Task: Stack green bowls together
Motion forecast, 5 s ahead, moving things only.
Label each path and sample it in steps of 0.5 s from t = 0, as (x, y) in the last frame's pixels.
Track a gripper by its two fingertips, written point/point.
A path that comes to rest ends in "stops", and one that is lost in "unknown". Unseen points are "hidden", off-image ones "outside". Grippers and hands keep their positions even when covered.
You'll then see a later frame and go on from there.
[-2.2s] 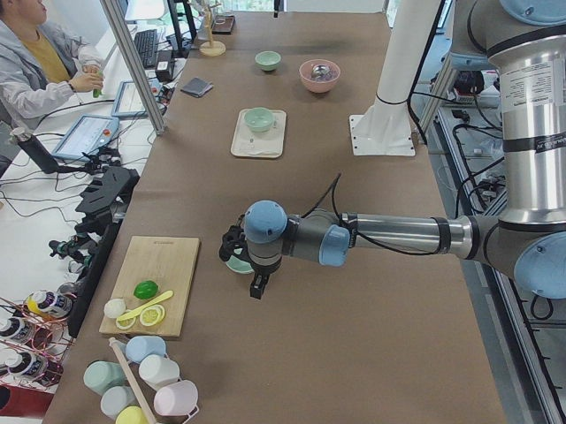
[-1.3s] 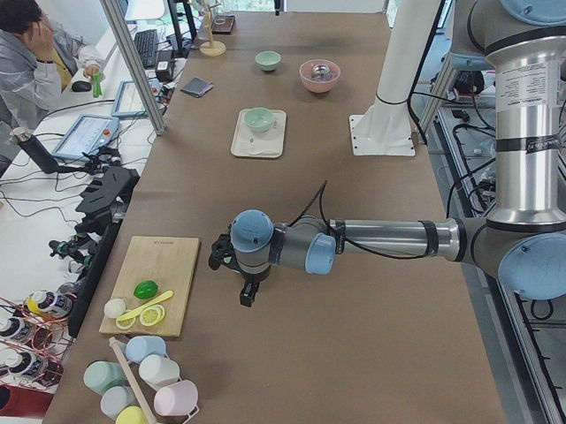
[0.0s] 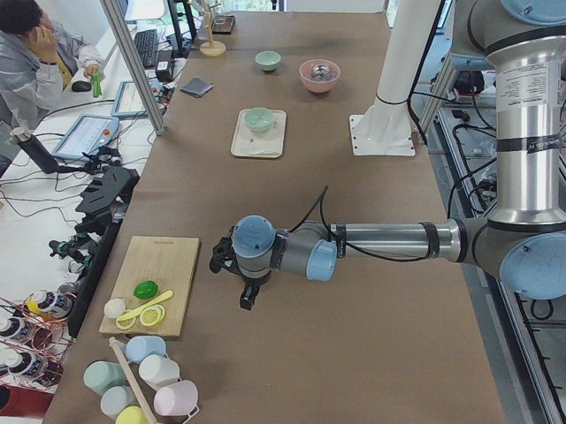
green bowl: (268, 61) (268, 61) (268, 61) (268, 61) (268, 61) (268, 61) (268, 61) (268, 62) (259, 67) (254, 77) (255, 89)
left gripper: (266, 270)/(266, 258) (265, 270)/(265, 257) (266, 268)/(266, 256) (265, 267)/(265, 255) (265, 267)/(265, 255) (264, 267)/(264, 254) (261, 267)/(261, 255) (256, 267)/(256, 255) (249, 266)/(249, 254) stops
right gripper: (280, 11)/(282, 10) (274, 11)/(276, 10) (272, 18)/(274, 16) (271, 29)/(272, 27) (269, 42)/(271, 39) (268, 55)/(269, 51) (269, 57)/(270, 54) (269, 58)/(271, 56) (262, 64)/(264, 63) (258, 74)/(261, 73) (260, 87)/(262, 86)

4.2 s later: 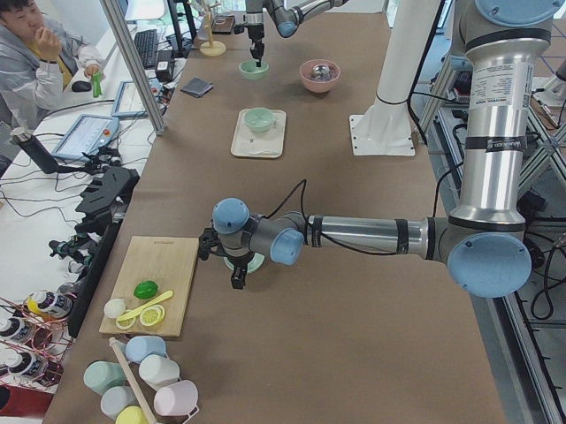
green bowl: (254, 70) (254, 82) (255, 94) (256, 107) (257, 110) (258, 113) stops
left gripper: (248, 266)/(248, 254) (247, 266)/(247, 254) (246, 266)/(246, 254) (246, 266)/(246, 254) (243, 265)/(243, 255) (241, 264)/(241, 257) (237, 252)/(237, 247) (233, 223)/(233, 218) (230, 194)/(230, 190) (238, 167)/(238, 163) (248, 140)/(248, 136)
right gripper: (257, 67)/(260, 66) (259, 79)/(261, 79) (260, 92)/(263, 91) (262, 104)/(264, 103) (257, 99)/(263, 97) (252, 92)/(261, 90) (250, 83)/(260, 80) (250, 70)/(259, 66) (251, 57)/(258, 53) (257, 50)/(263, 46) (264, 43)/(268, 40)

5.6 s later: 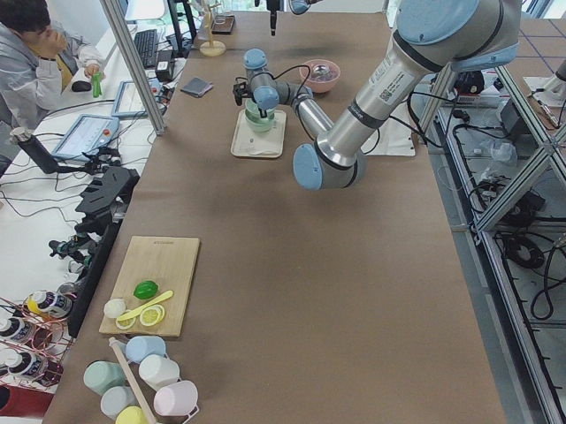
left gripper: (261, 107)/(261, 103) (261, 110)/(261, 105) (261, 116)/(261, 108) (258, 166)/(260, 155) (256, 213)/(259, 200) (255, 234)/(258, 220) (254, 254)/(257, 240) stops
right gripper: (272, 35)/(274, 33) (272, 35)/(274, 33) (272, 35)/(274, 33) (273, 33)/(275, 30) (273, 30)/(275, 27) (274, 30)/(276, 27) (275, 30)/(277, 27) (274, 28)/(276, 26) (273, 26)/(275, 24) (272, 24)/(273, 22) (269, 22)/(271, 20)

